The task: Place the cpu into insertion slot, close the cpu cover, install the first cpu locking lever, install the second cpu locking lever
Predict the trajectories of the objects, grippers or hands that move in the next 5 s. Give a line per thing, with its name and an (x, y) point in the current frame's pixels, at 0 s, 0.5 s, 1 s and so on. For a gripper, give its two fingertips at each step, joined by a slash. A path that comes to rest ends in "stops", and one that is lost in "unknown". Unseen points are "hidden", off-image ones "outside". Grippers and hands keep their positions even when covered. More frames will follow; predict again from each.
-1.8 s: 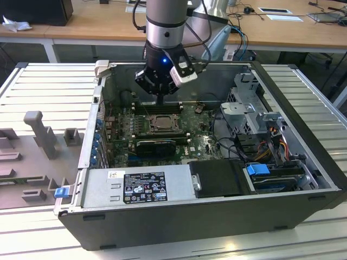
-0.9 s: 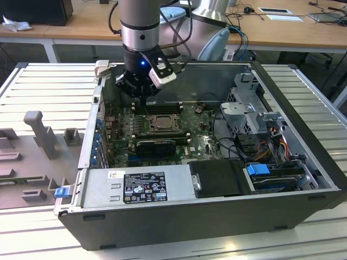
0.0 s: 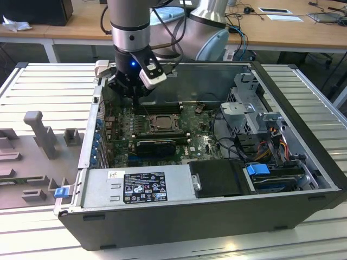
first metal CPU locking lever: (144, 108) (144, 108) (145, 108) (145, 108) (146, 107) (149, 108) (155, 109) (161, 110) stops
gripper: (137, 108)/(137, 108) (136, 107)/(136, 107) (136, 105)/(136, 105) (137, 104)/(136, 104) (139, 104)/(139, 104) (142, 104)/(142, 104) (145, 104)/(145, 104) (153, 104)/(153, 104) (156, 104)/(156, 104) (157, 102)/(156, 102) (160, 105)/(159, 105)

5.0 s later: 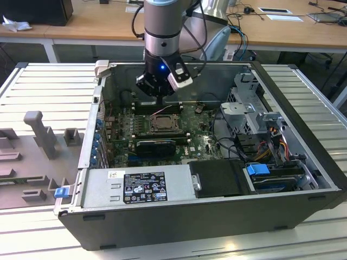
gripper: (160, 105)/(159, 105) (160, 107)/(160, 107) (162, 108)/(162, 108) (164, 108)/(164, 108) (166, 108)/(165, 108) (167, 109)/(167, 109) (168, 111)/(168, 111) (168, 112)/(168, 112) stops

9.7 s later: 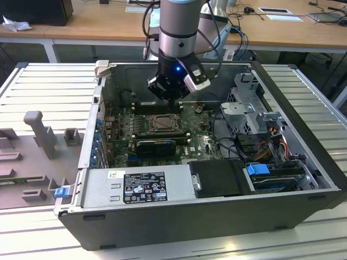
gripper: (171, 109)/(170, 109) (171, 110)/(171, 110) (171, 111)/(171, 111) (171, 112)/(171, 112) (171, 113)/(171, 113) (171, 114)/(171, 114) (172, 113)/(172, 113) (172, 115)/(172, 115) (172, 116)/(172, 116) (172, 118)/(171, 118) (172, 122)/(172, 122)

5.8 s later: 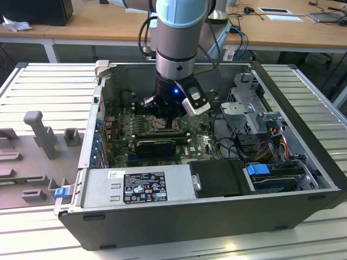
second metal CPU locking lever: (164, 126) (164, 127) (164, 128) (164, 129) (163, 130) (163, 130) stops
gripper: (168, 126)/(168, 126) (163, 127)/(163, 127) (159, 127)/(159, 128) (157, 129)/(157, 129) (155, 131)/(154, 131) (153, 132)/(153, 133) (151, 133)/(151, 133) stops

